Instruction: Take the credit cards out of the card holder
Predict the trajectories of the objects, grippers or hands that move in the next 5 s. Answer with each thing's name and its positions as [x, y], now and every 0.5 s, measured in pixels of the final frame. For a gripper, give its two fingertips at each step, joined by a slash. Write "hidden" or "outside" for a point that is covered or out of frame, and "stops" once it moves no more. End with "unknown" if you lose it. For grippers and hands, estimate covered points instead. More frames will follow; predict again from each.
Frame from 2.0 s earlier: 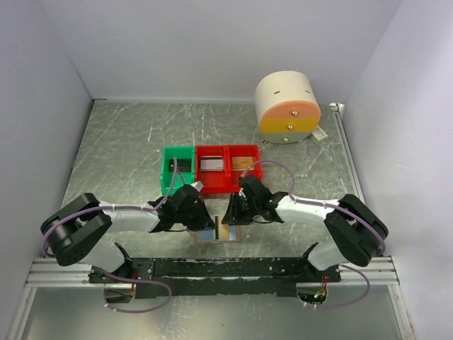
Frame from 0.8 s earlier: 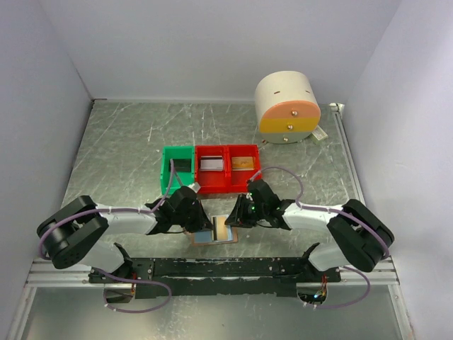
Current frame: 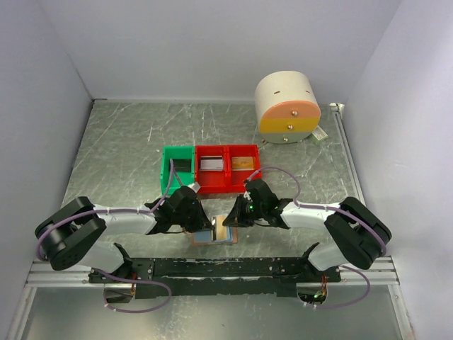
gold card with black stripe: [220, 227] [218, 227] [217, 227] [216, 227] [215, 227] [215, 227] [205, 223] [196, 218] [194, 212] [189, 201] [198, 195]
robot's left gripper: [213, 228]/[213, 228] [210, 228]/[210, 228] [208, 226]/[208, 226] [208, 226]/[208, 226] [207, 226]/[207, 226] [209, 228]/[212, 227] [208, 225]/[208, 225] [195, 219]/[195, 219] [193, 213]/[193, 213] [186, 201]/[186, 201] [195, 197]/[195, 197]
robot's right gripper: [223, 224]/[224, 224] [225, 225]/[227, 226] [226, 222]/[226, 223] [223, 213]/[226, 214] [220, 223]/[223, 223] [219, 224]/[221, 225] [219, 224]/[221, 224] [220, 217]/[223, 217] [213, 208]/[223, 208] [230, 191]/[239, 195] [220, 183]/[228, 182]

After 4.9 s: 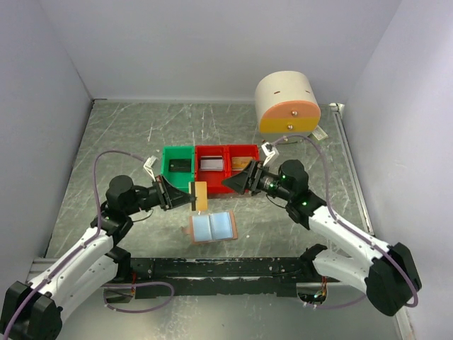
gold card with black stripe: [198, 196] [200, 188] [201, 187] [202, 187] [202, 187] [201, 186] [202, 187] [202, 187] [202, 187] [212, 172] [218, 178]
robot's left gripper: [194, 198]/[194, 198] [195, 191]/[195, 191] [196, 189]/[196, 189] [198, 190]/[198, 190] [197, 190]/[198, 191] [197, 193]/[197, 193] [197, 194]/[197, 194] [197, 195]/[197, 195] [196, 196]/[197, 197] [176, 184]/[191, 185] [136, 182]/[155, 175]
robot's right gripper: [222, 181]/[231, 181] [215, 187]/[218, 185] [210, 188]/[211, 187] [206, 185]/[206, 184] [202, 186]/[202, 186] [200, 187]/[200, 187] [197, 186]/[198, 186] [199, 187]/[200, 187] [201, 187]/[201, 187] [215, 169]/[215, 169] [220, 176]/[221, 176]

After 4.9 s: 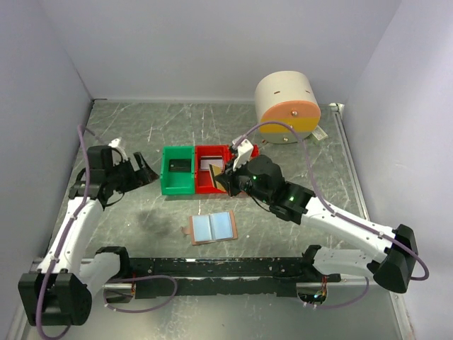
gold card with black stripe: [218, 178] hidden hidden hidden hidden hidden hidden hidden [240, 164] stops
robot's left gripper: [140, 183]/[159, 177] [128, 174]/[148, 170] [128, 175]/[148, 171] [128, 175]/[148, 171] [127, 175]/[147, 171] [126, 175]/[147, 171] [127, 175]/[147, 171] [127, 175]/[147, 171] [130, 176]/[149, 172] [166, 190]/[179, 189] [190, 219]/[202, 219]
robot's right gripper: [216, 176]/[217, 176] [242, 168]/[242, 167] [246, 171]/[246, 170] [245, 167]/[245, 167] [242, 161]/[242, 160] [240, 162]/[241, 158] [240, 167]/[242, 159] [231, 157]/[237, 153] [233, 177]/[238, 176] [219, 215]/[225, 215] [221, 219]/[228, 221]

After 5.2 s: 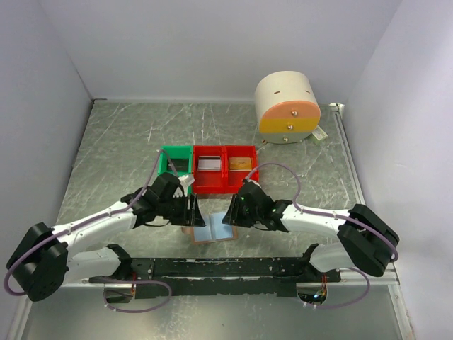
robot's left gripper: [194, 225]/[205, 225] [197, 232]/[202, 232] [200, 232]/[203, 232] [199, 230]/[201, 230] [198, 229]/[201, 229] [196, 230]/[200, 230] [189, 228]/[195, 228] [189, 229]/[194, 229] [190, 229]/[194, 229] [186, 228]/[191, 227] [173, 222]/[182, 220]
robot's right gripper: [223, 221]/[230, 223] [223, 224]/[228, 225] [216, 221]/[219, 221] [212, 220]/[215, 221] [218, 218]/[227, 219] [216, 224]/[222, 224] [215, 223]/[221, 224] [215, 223]/[221, 224] [205, 222]/[211, 222] [194, 226]/[199, 226] [185, 229]/[190, 229]

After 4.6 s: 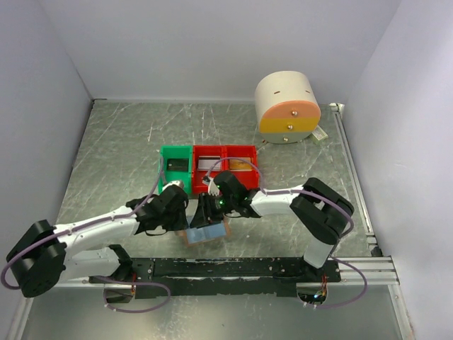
robot's left gripper: [183, 226]/[188, 226] [173, 222]/[183, 219] [180, 223]/[190, 221] [184, 231]/[194, 230] stops
robot's right gripper: [191, 226]/[196, 226] [183, 232]/[188, 232] [203, 210]/[210, 210] [215, 222]/[223, 222] [210, 225]/[214, 225] [206, 220]/[211, 221] [214, 221]/[224, 221] [210, 223]/[220, 222] [203, 225]/[211, 225] [210, 222]/[225, 220] [208, 225]/[212, 224]

